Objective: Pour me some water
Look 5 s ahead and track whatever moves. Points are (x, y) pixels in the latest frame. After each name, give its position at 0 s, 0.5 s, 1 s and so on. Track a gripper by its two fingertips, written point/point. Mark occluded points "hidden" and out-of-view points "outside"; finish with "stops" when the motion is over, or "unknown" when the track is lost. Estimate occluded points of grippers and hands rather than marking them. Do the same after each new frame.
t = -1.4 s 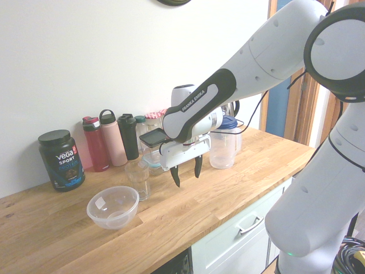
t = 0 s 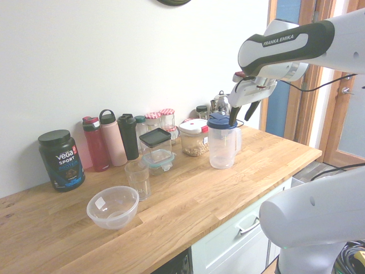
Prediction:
clear pitcher with blue lid: (223, 141) (223, 141) (223, 141) (223, 141) (222, 141) (209, 135) (195, 129) (180, 135) (179, 135) (171, 141) (169, 138)
robot gripper: (231, 126)/(246, 120) (236, 136)/(250, 129) (226, 143)/(240, 135) (230, 143)/(236, 139) (233, 142)/(237, 139) (222, 131)/(224, 128) (211, 119)/(212, 116) (193, 121)/(192, 119) (185, 119)/(186, 116) (171, 127)/(174, 124) (172, 124)/(174, 121)

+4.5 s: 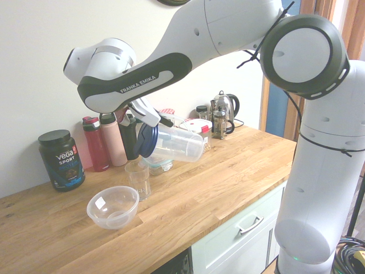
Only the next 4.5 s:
clear pitcher with blue lid: (170, 141) (169, 137) (167, 134) (168, 131) (196, 135) (207, 140) (212, 141) (215, 141) (217, 141) (218, 142)
robot gripper: (171, 127)/(173, 124) (172, 123)/(174, 120) (174, 120)/(176, 116) (178, 116)/(179, 113) (207, 124)/(209, 121) (217, 134)/(221, 131) (221, 141)/(224, 139) (221, 142)/(226, 140) (222, 144)/(227, 141) (222, 144)/(228, 142)

